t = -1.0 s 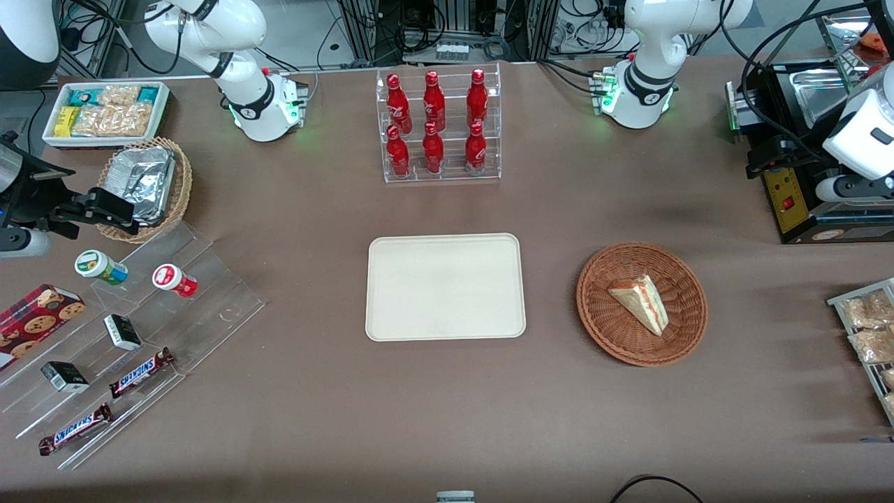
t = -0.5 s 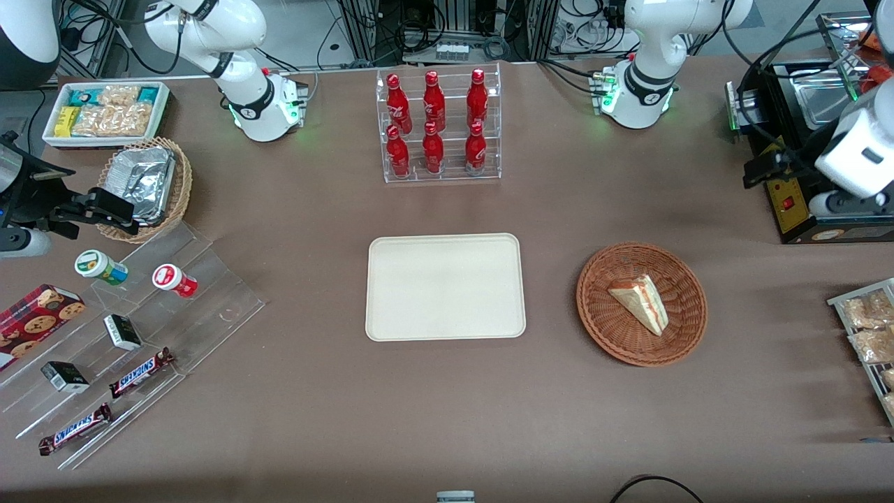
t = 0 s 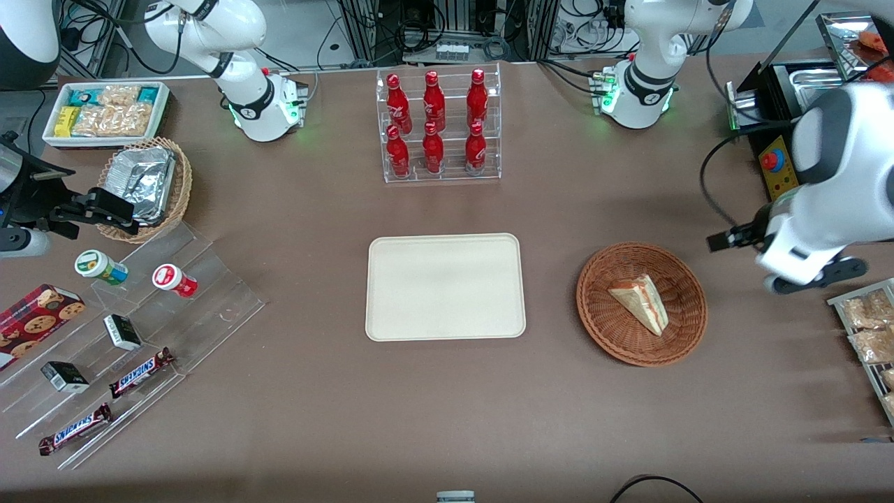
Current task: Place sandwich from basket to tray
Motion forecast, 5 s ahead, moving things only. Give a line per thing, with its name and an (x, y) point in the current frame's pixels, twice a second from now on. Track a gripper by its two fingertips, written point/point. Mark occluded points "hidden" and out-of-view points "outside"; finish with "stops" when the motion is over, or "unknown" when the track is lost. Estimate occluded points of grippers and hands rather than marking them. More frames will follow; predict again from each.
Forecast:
triangular sandwich: (641, 302) (641, 302) (641, 302) (641, 302) (643, 300) (645, 298) (634, 292) (596, 279) (552, 274) (504, 276) (476, 279)
gripper: (716, 243)/(766, 229) (682, 288)/(716, 261) (653, 304)/(679, 277) (640, 303)/(666, 277) (632, 298)/(656, 273) (637, 290)/(647, 280) (656, 277)/(661, 273) (609, 260)/(615, 257) (545, 249)/(551, 247) (501, 254)/(507, 252) (474, 259)/(480, 257)

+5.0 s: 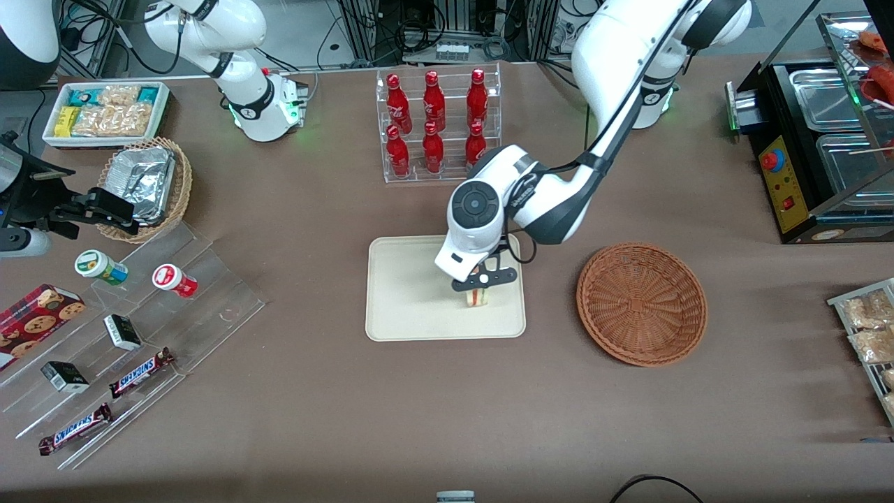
gripper: (474, 259)/(480, 257) (467, 262)/(473, 261) (464, 264)/(471, 263) (450, 271)/(480, 266) (461, 259)/(502, 247) (512, 243)/(556, 224) (597, 216)/(647, 197) (682, 174)/(741, 163) (734, 150)/(795, 148) (781, 133)/(843, 132) (782, 144)/(844, 142)

